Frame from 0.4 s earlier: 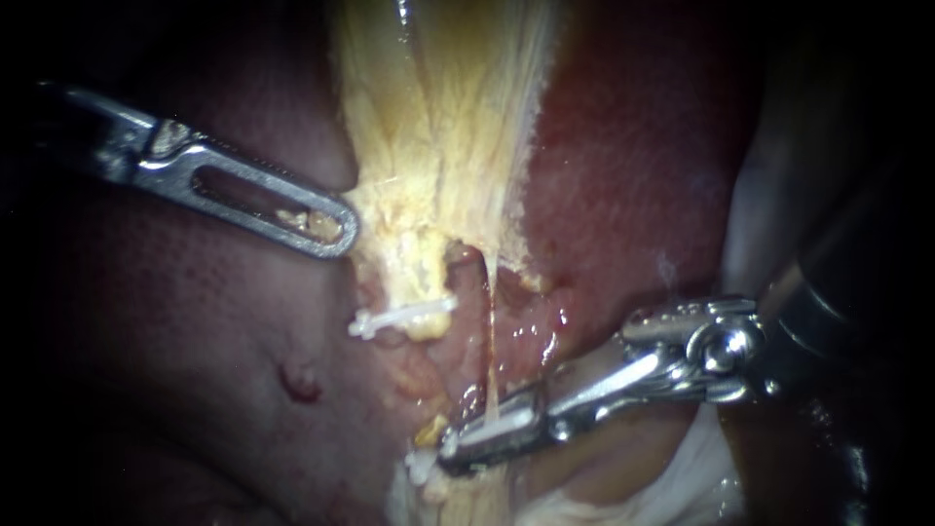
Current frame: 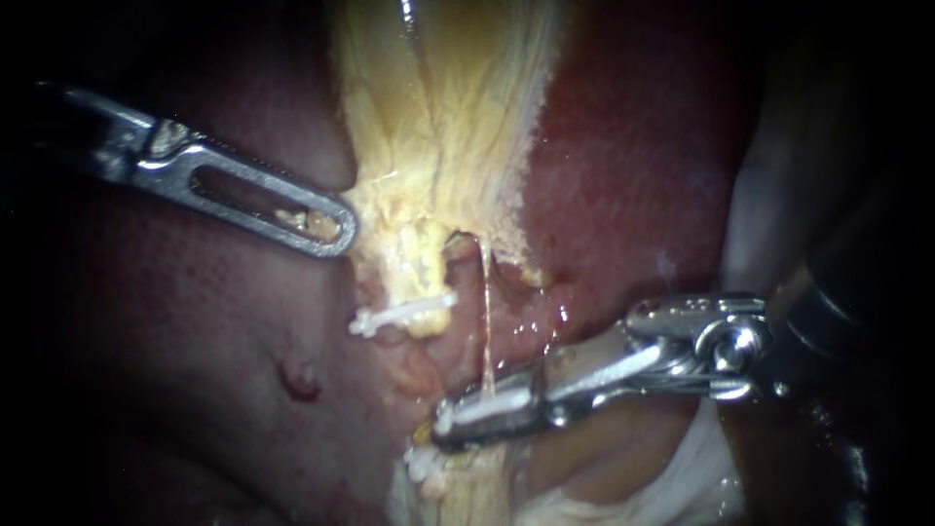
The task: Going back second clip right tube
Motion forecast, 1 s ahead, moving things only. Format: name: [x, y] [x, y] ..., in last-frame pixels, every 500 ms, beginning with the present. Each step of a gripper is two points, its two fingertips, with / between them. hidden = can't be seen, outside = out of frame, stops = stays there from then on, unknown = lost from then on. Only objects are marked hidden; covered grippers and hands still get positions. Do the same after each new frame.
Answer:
white surgical clip: [484, 408] [489, 368] [488, 367]
right gripper: [435, 427]/[440, 444] [460, 333]/[457, 408] [526, 288]/[530, 374]

